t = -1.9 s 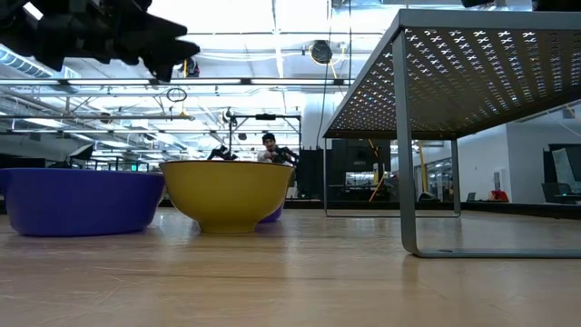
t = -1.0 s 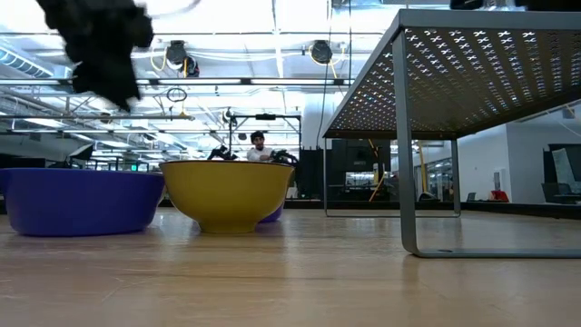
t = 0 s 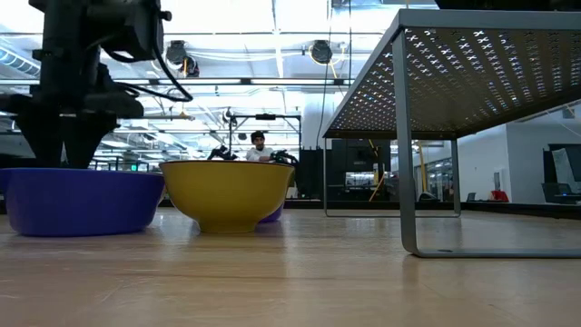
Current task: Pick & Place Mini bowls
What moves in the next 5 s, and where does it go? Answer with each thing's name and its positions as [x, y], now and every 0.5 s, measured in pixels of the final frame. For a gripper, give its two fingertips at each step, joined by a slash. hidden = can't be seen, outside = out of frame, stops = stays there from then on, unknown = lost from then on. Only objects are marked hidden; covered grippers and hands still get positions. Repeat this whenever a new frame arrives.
robot's left gripper: [47, 176]/[72, 179] [90, 180]/[115, 181] [103, 186]/[125, 186] [99, 190]/[122, 190] [86, 198]/[109, 199] stops
robot's right gripper: outside/[432, 3] outside/[431, 12] [457, 3]/[431, 16] stops

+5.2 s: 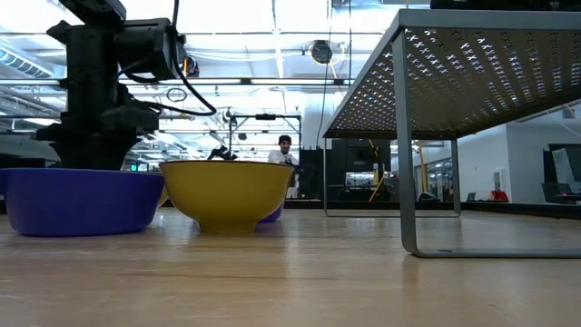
yellow bowl with patterned interior: [133, 195] [133, 195] [133, 195] [133, 195] [133, 195] [133, 195] [133, 195] [133, 195] [153, 165] [192, 106] [251, 39]
robot's left gripper: [88, 195]/[105, 195] [88, 195]/[110, 195] [89, 195]/[113, 195] [88, 195]/[110, 195] [88, 195]/[109, 194] [88, 194]/[107, 195] [87, 195]/[105, 195] [97, 195]/[104, 194] [115, 186]/[116, 186] [172, 102]/[172, 102] [245, 18]/[246, 18]
robot's right gripper: [457, 2]/[431, 16] [457, 3]/[431, 16] [457, 7]/[431, 19] [457, 8]/[431, 20] [457, 8]/[431, 19] [457, 6]/[431, 19] [457, 7]/[431, 19] [457, 7]/[431, 19] [457, 7]/[431, 19] [456, 7]/[430, 19] outside

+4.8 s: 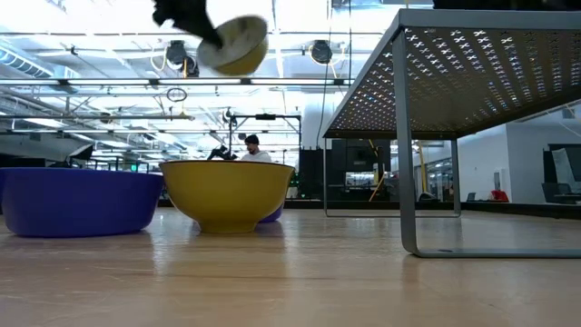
yellow bowl with patterned interior: [233, 45] [277, 28] [284, 30] [290, 32] [298, 32] [300, 36] [333, 25] [365, 15] [398, 40] [407, 30] [416, 23]
robot's left gripper: [223, 44]/[224, 44] [264, 11]/[264, 12] [269, 18]/[270, 19] [277, 13]/[277, 13] [282, 3]/[286, 3] outside outside outside stops
robot's right gripper: outside [327, 30]/[330, 38] [309, 44]/[319, 47] [310, 45]/[319, 46] [318, 48]/[319, 48] [321, 42]/[321, 42] [333, 17]/[333, 17] [373, 30]/[373, 30] [399, 56]/[399, 56] [414, 49]/[414, 49] [420, 60]/[420, 60]

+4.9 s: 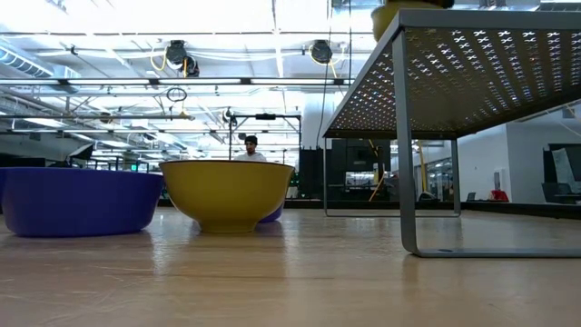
yellow bowl with patterned interior: [411, 25] [435, 17] [444, 27] [442, 49] [440, 63] stops
robot's right gripper: [417, 54]/[417, 54] [434, 49]/[434, 49] [465, 69]/[465, 69] [453, 84]/[453, 84] [447, 102]/[447, 102] [449, 103]/[449, 103] [447, 101]/[448, 104] [446, 100]/[448, 106] [442, 89]/[444, 95] [421, 45]/[422, 52] outside

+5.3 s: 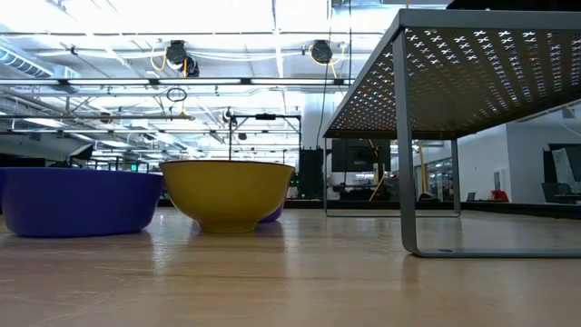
yellow bowl with patterned interior: [227, 194] [227, 194] [227, 194] [227, 194] [227, 194] [227, 194] [226, 194] [226, 193] [226, 193] [224, 193] [214, 187]
purple plastic bowl: [79, 202] [79, 202] [79, 202] [79, 202] [79, 202] [74, 202] [68, 202] [66, 202] [66, 202] [65, 202] [53, 202]
robot's left gripper: outside outside [243, 32]/[250, 14] [190, 128]/[203, 113] [188, 169]/[199, 156] [189, 215]/[201, 205] [210, 190]/[218, 180] [202, 184]/[210, 177] [191, 199]/[200, 192] [192, 200]/[201, 193] [194, 195]/[194, 194]
robot's right gripper: outside outside outside/[451, 1] [451, 6]/[440, 12] [451, 6]/[440, 12] [451, 6]/[440, 12] [450, 8]/[439, 14] [447, 12]/[436, 18] stops

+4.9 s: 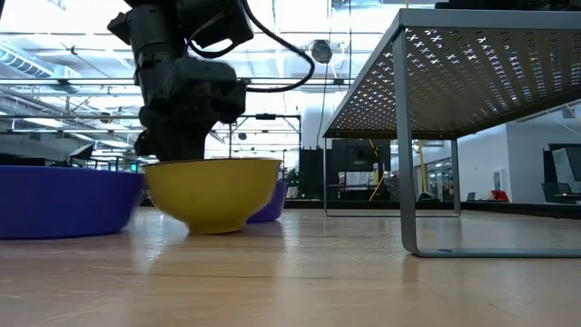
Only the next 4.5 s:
yellow bowl with patterned interior: [212, 193] [225, 147] [263, 34] [255, 17] [267, 12] [275, 11] [283, 18] [292, 36] [307, 25] [345, 7]
purple plastic bowl: [54, 202] [40, 202] stops
robot's left gripper: [194, 197]/[195, 195] [227, 149]/[227, 148] [281, 4]/[281, 4] outside outside outside outside outside outside [263, 30]/[265, 30]
robot's right gripper: [447, 12]/[436, 18] [447, 12]/[436, 18] [433, 23]/[426, 28] [396, 39]/[394, 42] [321, 30]/[327, 35] [295, 15]/[305, 20] [302, 27]/[305, 28] [303, 43]/[303, 43] [311, 24]/[311, 24] [348, 10]/[348, 10]

